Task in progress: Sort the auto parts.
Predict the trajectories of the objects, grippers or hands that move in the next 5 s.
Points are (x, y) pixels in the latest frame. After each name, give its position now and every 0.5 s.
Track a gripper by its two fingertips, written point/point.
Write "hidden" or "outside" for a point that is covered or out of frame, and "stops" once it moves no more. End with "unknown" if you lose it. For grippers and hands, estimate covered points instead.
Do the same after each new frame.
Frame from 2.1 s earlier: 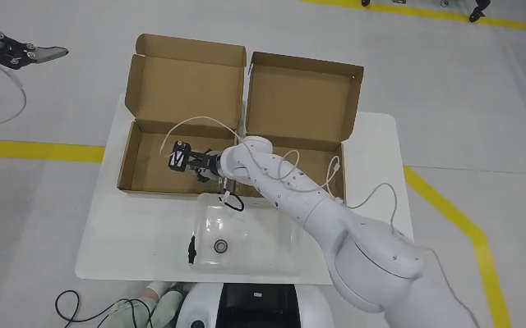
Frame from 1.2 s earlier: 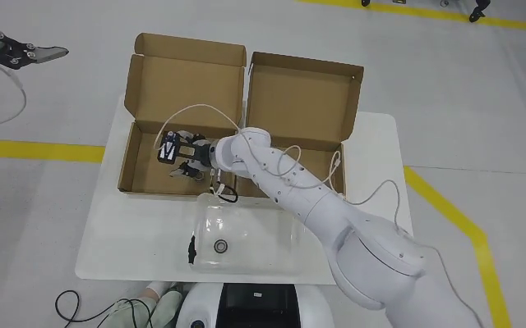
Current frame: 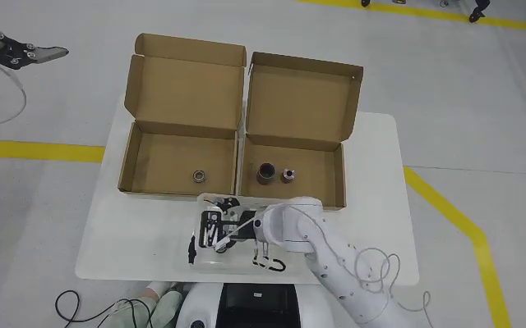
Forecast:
metal ball bearing: (220, 246) (220, 246) (220, 246) (220, 242) (219, 238) (219, 236) (219, 235) (218, 234) (211, 227) (212, 210) (223, 172)
robot's right gripper: (204, 250)/(209, 199) (217, 264)/(217, 217) (219, 267)/(216, 221) (221, 264)/(217, 218) (220, 248)/(223, 205) (219, 253)/(220, 215) (218, 251)/(217, 225) (216, 239)/(216, 233) (210, 234)/(211, 228) (206, 218)/(208, 211) (215, 183)/(218, 174)

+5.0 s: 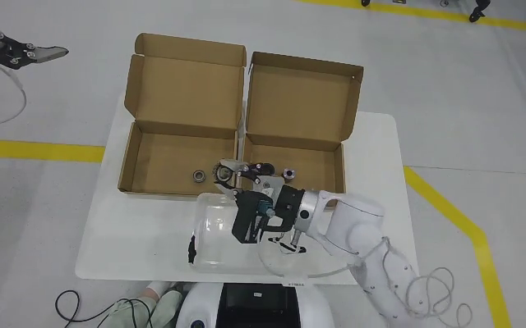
metal ball bearing: (223, 172) (208, 141) (203, 125) hidden hidden hidden hidden hidden hidden hidden (215, 171)
robot's right gripper: (215, 183)/(218, 174) (198, 153)/(201, 143) (193, 139)/(197, 127) (193, 154)/(195, 144) (203, 148)/(206, 141) (208, 149)/(211, 144) (206, 159)/(209, 154) (207, 164)/(210, 159) (200, 168)/(208, 149) (180, 152)/(188, 130) (203, 155)/(222, 117)

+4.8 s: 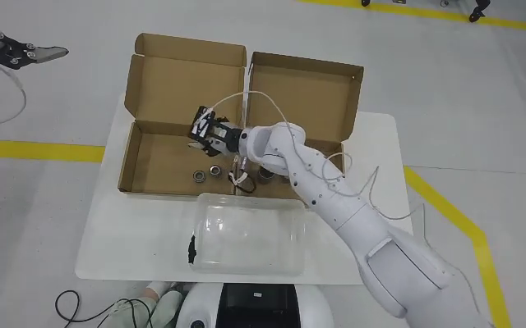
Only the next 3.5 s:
robot's right gripper: (189, 150)/(202, 118) (222, 170)/(248, 120) (262, 185)/(298, 143) (291, 205)/(335, 169) (316, 217)/(367, 189) (336, 230)/(392, 208) stops

